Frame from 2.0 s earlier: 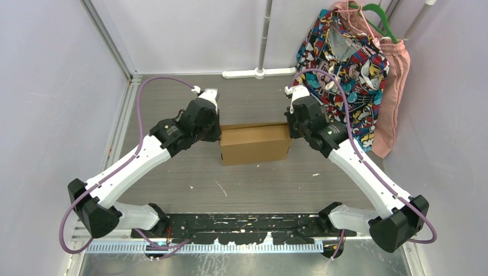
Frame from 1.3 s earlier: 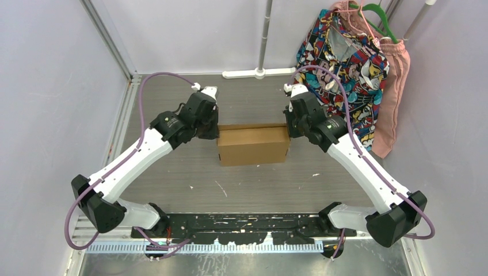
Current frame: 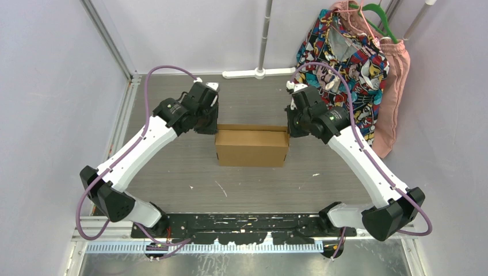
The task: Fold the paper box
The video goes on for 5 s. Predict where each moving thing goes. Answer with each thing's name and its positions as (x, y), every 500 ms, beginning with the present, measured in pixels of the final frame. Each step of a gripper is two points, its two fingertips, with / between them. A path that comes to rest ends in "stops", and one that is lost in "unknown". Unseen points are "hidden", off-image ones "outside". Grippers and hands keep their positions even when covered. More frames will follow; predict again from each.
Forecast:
robot's left gripper: (216, 131)/(217, 131) (216, 130)/(216, 130) (214, 130)/(214, 131) (214, 131)/(214, 131) (214, 131)/(214, 131) (214, 131)/(214, 131) (215, 131)/(216, 131) (215, 134)/(216, 134) (216, 139)/(217, 139) stops
robot's right gripper: (288, 132)/(289, 132) (288, 133)/(288, 133) (287, 133)/(287, 133) (287, 133)/(287, 133) (286, 134)/(287, 134) (286, 134)/(287, 134) (287, 134)/(287, 134) (287, 134)/(287, 134) (288, 138)/(289, 138) (287, 144)/(287, 144) (282, 143)/(287, 142)

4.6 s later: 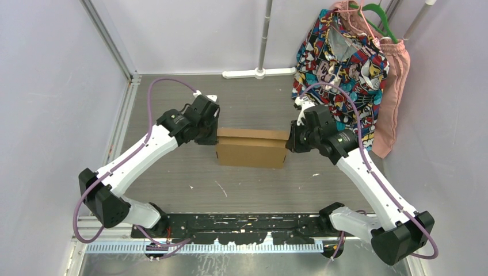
robot's left gripper: (216, 142)/(216, 142) (216, 141)/(217, 141) (216, 141)/(217, 141) (211, 147)/(216, 147) (209, 128)/(215, 129) (224, 127)/(228, 127) (222, 132)/(225, 133) (217, 133)/(220, 133) (216, 141)/(219, 141) (218, 156)/(220, 157) (211, 172)/(216, 172)
robot's right gripper: (286, 146)/(287, 146) (282, 139)/(287, 138) (276, 140)/(280, 140) (278, 151)/(282, 151) (278, 130)/(282, 129) (280, 125)/(284, 125) (278, 131)/(282, 131) (279, 132)/(283, 133) (280, 138)/(284, 138) (279, 152)/(283, 153) (282, 173)/(286, 175)

